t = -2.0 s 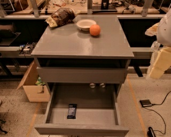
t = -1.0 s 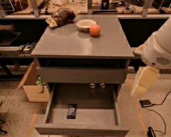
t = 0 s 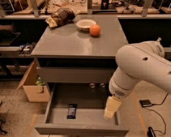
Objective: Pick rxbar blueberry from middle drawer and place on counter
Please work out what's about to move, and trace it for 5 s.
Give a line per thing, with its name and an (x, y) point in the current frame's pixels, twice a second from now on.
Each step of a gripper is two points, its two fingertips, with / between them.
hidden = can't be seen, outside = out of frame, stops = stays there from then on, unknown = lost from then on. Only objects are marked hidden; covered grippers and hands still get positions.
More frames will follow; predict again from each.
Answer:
robot gripper with yellow fingers: (107, 118)/(112, 83) (101, 119)/(108, 88) (96, 120)/(105, 92) (89, 121)/(99, 97) (86, 119)/(96, 97) (84, 118)/(95, 96) (79, 118)/(90, 97) (75, 119)/(86, 100) (71, 119)/(84, 101) (68, 117)/(81, 101) (65, 118)/(81, 102)

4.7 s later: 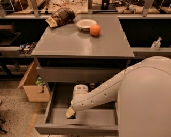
dark blue RXBAR snack bar: (72, 111) (72, 111) (72, 111) (72, 111) (72, 111) (72, 111) (72, 111) (72, 111) (72, 112) (73, 111) (74, 106)
robot gripper with yellow fingers: (67, 117)/(81, 101) (64, 118)/(81, 103) (63, 119)/(83, 106) (61, 118)/(84, 107) (60, 117)/(81, 108) (60, 116)/(82, 107) (61, 115)/(83, 107) (65, 113)/(79, 109) (67, 112)/(77, 110) (69, 111)/(77, 109) (70, 107)/(78, 104)

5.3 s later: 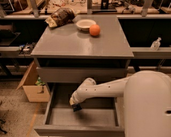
dark blue RXBAR snack bar: (75, 103) (76, 104) (76, 104) (81, 101) (84, 99) (85, 98) (87, 96) (90, 89) (93, 79) (94, 73) (94, 67)
robot gripper with yellow fingers: (71, 104)/(78, 101) (72, 104)/(79, 101) (72, 104)/(79, 101) (77, 101)/(82, 98) (79, 99)/(85, 97) (81, 98)/(86, 95) (83, 96)/(88, 93) (85, 89)/(91, 86) (88, 79)/(94, 77) (89, 73)/(94, 71) (89, 66)/(94, 64)

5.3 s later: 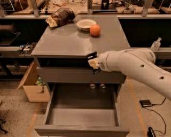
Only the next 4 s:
dark blue RXBAR snack bar: (94, 63) (89, 54) (84, 46) (77, 45) (74, 46) (73, 47) (72, 51) stops
robot gripper with yellow fingers: (89, 62)/(94, 60) (84, 54)/(90, 51) (79, 47)/(85, 44) (72, 45)/(78, 42) (68, 45)/(75, 42) (67, 47)/(75, 42) (65, 50)/(78, 40) (61, 54)/(81, 38) (62, 55)/(82, 38)

